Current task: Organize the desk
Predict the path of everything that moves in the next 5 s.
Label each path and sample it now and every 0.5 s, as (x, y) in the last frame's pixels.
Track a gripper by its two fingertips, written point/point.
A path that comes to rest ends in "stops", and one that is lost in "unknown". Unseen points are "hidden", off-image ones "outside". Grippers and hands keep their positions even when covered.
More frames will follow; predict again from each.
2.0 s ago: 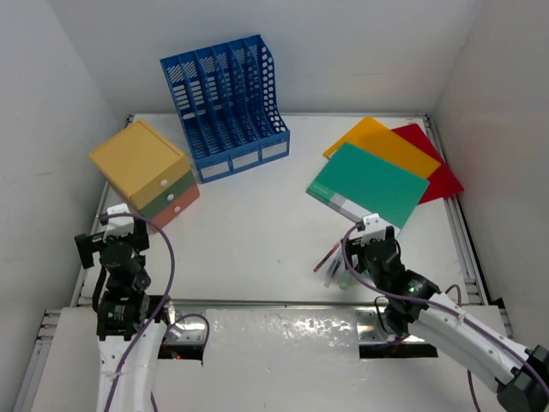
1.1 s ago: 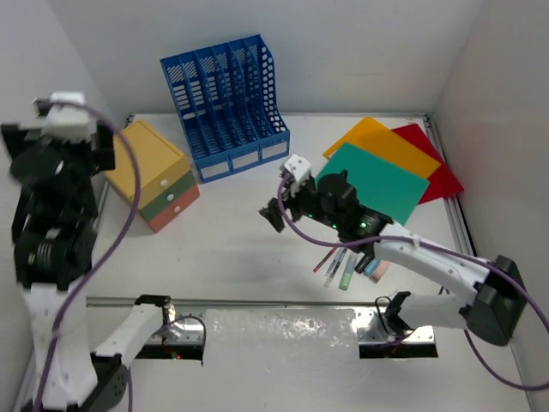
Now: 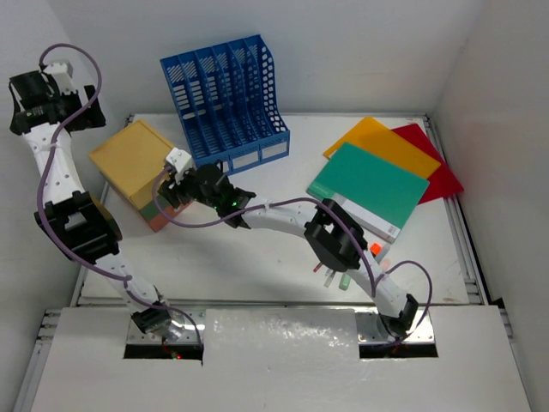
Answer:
yellow drawer: (144, 168) (141, 166) (141, 165) (143, 166) (156, 176) (163, 181) stops
robot's left gripper: (72, 121)/(104, 118) (81, 135)/(112, 133) (85, 138)/(116, 138) (86, 138)/(117, 138) (77, 139)/(110, 138) (74, 139)/(108, 138) (69, 138)/(104, 136) (54, 121)/(93, 118) stops
robot's right gripper: (159, 189)/(170, 175) (157, 179)/(164, 171) (160, 178)/(164, 173) (161, 177)/(163, 174) (178, 189)/(181, 186) (180, 203)/(193, 186) (240, 210)/(264, 185) (337, 228)/(345, 227) (329, 234)/(337, 235) (328, 239)/(341, 240) (326, 244)/(338, 245)

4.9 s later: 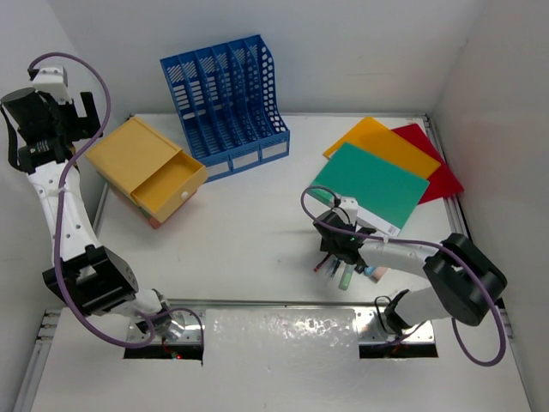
red pen: (328, 256) (312, 248) (293, 246) (212, 139) (174, 181) hidden hidden hidden hidden hidden hidden
blue pen: (337, 255) (337, 255) (337, 255) (337, 255) (337, 255) (337, 255) (337, 255) (337, 255) (337, 255) (334, 254) (321, 245)
robot's left gripper: (55, 120)/(95, 118) (54, 119)/(95, 118) (52, 120)/(94, 119) (57, 124)/(97, 122) (69, 138)/(106, 135) (67, 137)/(104, 134) (64, 138)/(101, 134) (54, 121)/(93, 118) stops
robot's right gripper: (327, 242)/(340, 243) (317, 238)/(321, 238) (285, 231)/(287, 231) (205, 127)/(206, 125) (160, 171)/(160, 169) (160, 183)/(165, 158) (244, 164)/(267, 149) (333, 236)/(346, 235) (340, 246)/(346, 246) (334, 248)/(339, 248) (320, 236)/(321, 236)

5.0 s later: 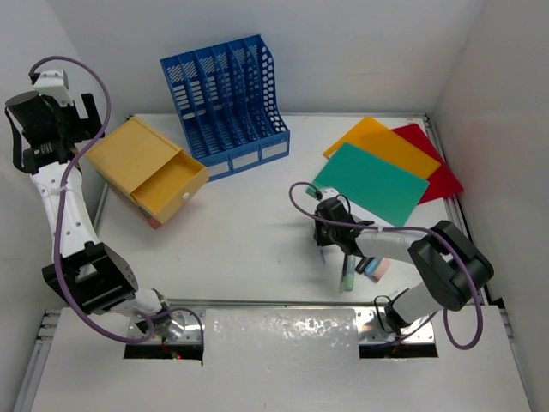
blue pen: (319, 244) (232, 168) (168, 154) (165, 186) hidden hidden hidden hidden hidden hidden hidden
black pen: (344, 269) (344, 269) (344, 269) (344, 269) (344, 269) (344, 269) (344, 269) (344, 269) (330, 258) (296, 234) (283, 218)
robot's left gripper: (58, 122)/(97, 119) (60, 124)/(99, 121) (78, 141)/(114, 139) (84, 149)/(118, 147) stops
robot's right gripper: (315, 236)/(316, 235) (223, 154)/(224, 153) (155, 154)/(155, 153) (153, 177)/(154, 168) (164, 165)/(172, 146) (310, 203)/(325, 197) (339, 236)/(350, 234) (340, 247)/(350, 245) (328, 238)/(329, 238) (287, 219)/(295, 216) (294, 239)/(298, 237)

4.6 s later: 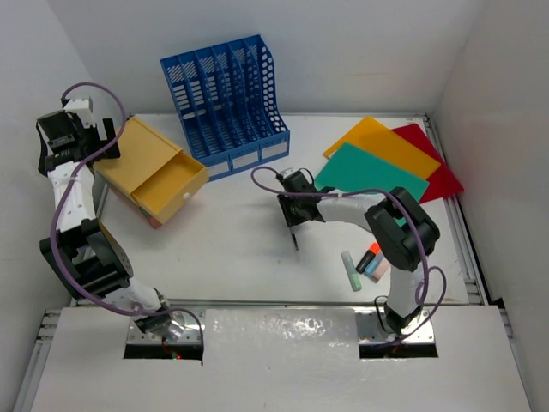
yellow drawer: (165, 182) (165, 182) (165, 182) (165, 182) (165, 182) (165, 182) (165, 182) (147, 170) (141, 164) stops
black pen: (291, 230) (282, 216) (265, 200) (177, 166) (168, 175) hidden hidden hidden hidden hidden hidden
robot's right gripper: (289, 222)/(297, 218) (295, 239)/(296, 238) (261, 185)/(262, 184) (162, 153)/(163, 151) (163, 175)/(165, 166) (176, 165)/(179, 157) (199, 192)/(200, 191) (174, 187)/(174, 186) (169, 189)/(171, 187) (163, 189)/(169, 183) (164, 190)/(169, 186)

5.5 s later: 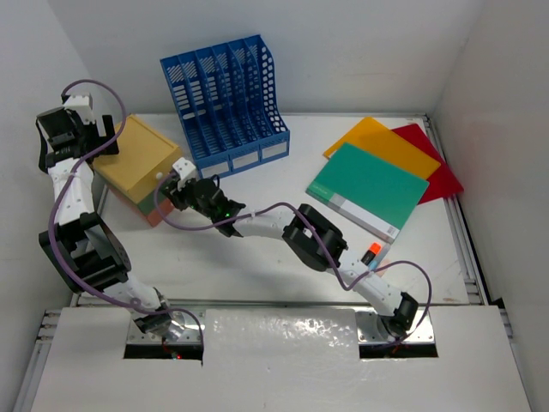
green drawer: (147, 179) (164, 191) (172, 198) stops
green highlighter: (351, 271) (351, 271) (351, 271) (351, 271) (352, 274) (348, 271) (269, 207) (184, 185) (177, 202) (178, 208) (178, 208)
robot's right gripper: (165, 189)/(168, 186) (183, 204)/(186, 201) (198, 230)/(215, 209) (305, 227)/(320, 219) (347, 263)/(361, 259) (343, 257)/(344, 256) (260, 201)/(263, 198) (159, 174)/(161, 170) (161, 190)/(168, 163) (276, 180)/(297, 168) (355, 239)/(378, 240)

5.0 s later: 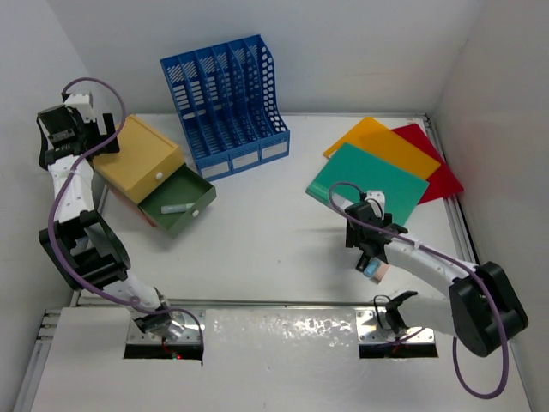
green highlighter: (178, 208) (178, 208) (178, 208) (176, 208) (166, 209) stops
orange and black highlighter: (366, 256) (358, 253) (306, 243) (210, 175) (186, 197) (183, 201) stops
blue highlighter: (377, 261) (377, 261) (377, 261) (377, 261) (377, 261) hidden hidden (377, 261) (374, 258) (365, 249) hidden
robot's right gripper: (355, 239)/(378, 240) (352, 242)/(361, 243) (296, 232)/(299, 230) (178, 160)/(180, 156) (167, 190)/(174, 177) (204, 190)/(226, 166) (352, 240)/(372, 241) (366, 252)/(382, 256) (371, 260)/(387, 266) (358, 246)/(361, 247) (280, 213)/(283, 210)

